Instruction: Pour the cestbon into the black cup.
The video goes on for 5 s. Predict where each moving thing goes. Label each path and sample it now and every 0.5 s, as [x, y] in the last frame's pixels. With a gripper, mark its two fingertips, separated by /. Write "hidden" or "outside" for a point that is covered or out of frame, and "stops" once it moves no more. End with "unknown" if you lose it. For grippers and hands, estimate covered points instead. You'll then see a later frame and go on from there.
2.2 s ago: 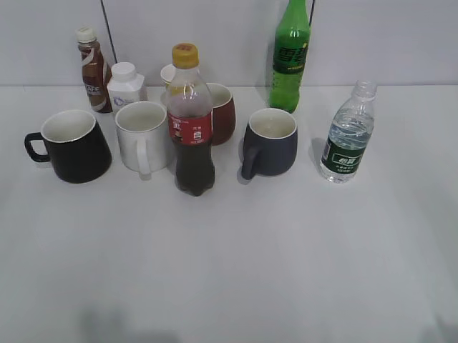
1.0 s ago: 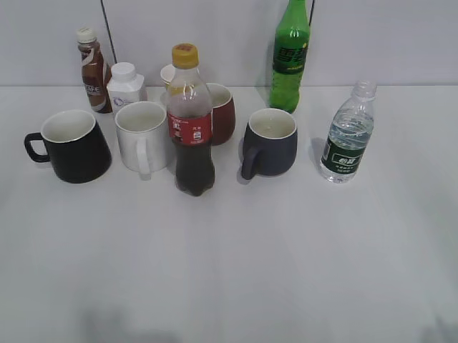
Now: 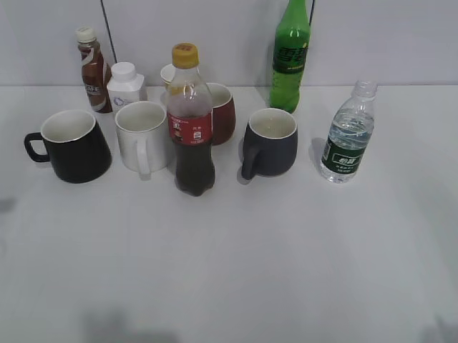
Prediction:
black mug: [72, 146] [72, 146] [72, 146] [71, 146] [71, 146] [65, 147] [52, 151] [44, 152] [50, 141] [72, 147] [125, 181]
robot's left gripper: outside outside [3, 156]/[24, 158] [12, 146]/[32, 148] [20, 141]/[39, 143] [30, 137]/[34, 138] [18, 138]/[21, 139] outside outside [27, 121]/[31, 122] [84, 153]/[88, 154]

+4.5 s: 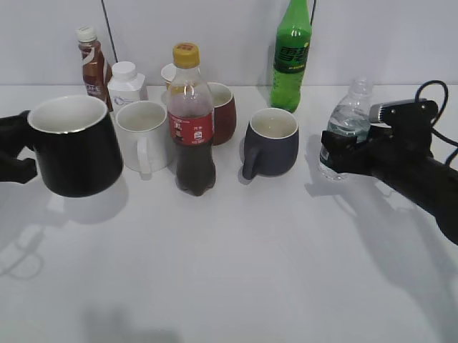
black mug: [70, 146] [122, 179] [167, 193] [197, 209] [205, 219] [205, 217] [205, 217] [204, 216] [181, 205] [133, 183] [85, 161]
clear Cestbon water bottle: [346, 131] [348, 128] [310, 133] [285, 137] [280, 138] [275, 136] [272, 130] [272, 131] [290, 133] [321, 129] [353, 125]
robot's left gripper: [25, 121]/[29, 121] [82, 151]/[85, 152] [137, 170]/[140, 172] [170, 174]/[173, 177] [173, 173]/[176, 176] [172, 173]/[175, 175] [172, 173]/[175, 175] [172, 173]/[175, 175] [170, 166]/[173, 169] [71, 124]/[75, 125] outside

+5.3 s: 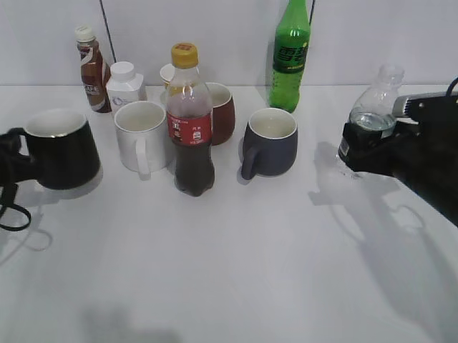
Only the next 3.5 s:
black mug: [59, 149] [68, 154] [77, 160] [80, 162] stops
clear Cestbon water bottle: [371, 123] [364, 132] [356, 142] [354, 146] stops
robot's left gripper: [7, 137]/[11, 137] [33, 148]/[36, 148] [25, 166]/[38, 167] [10, 171]/[28, 172] outside outside outside outside

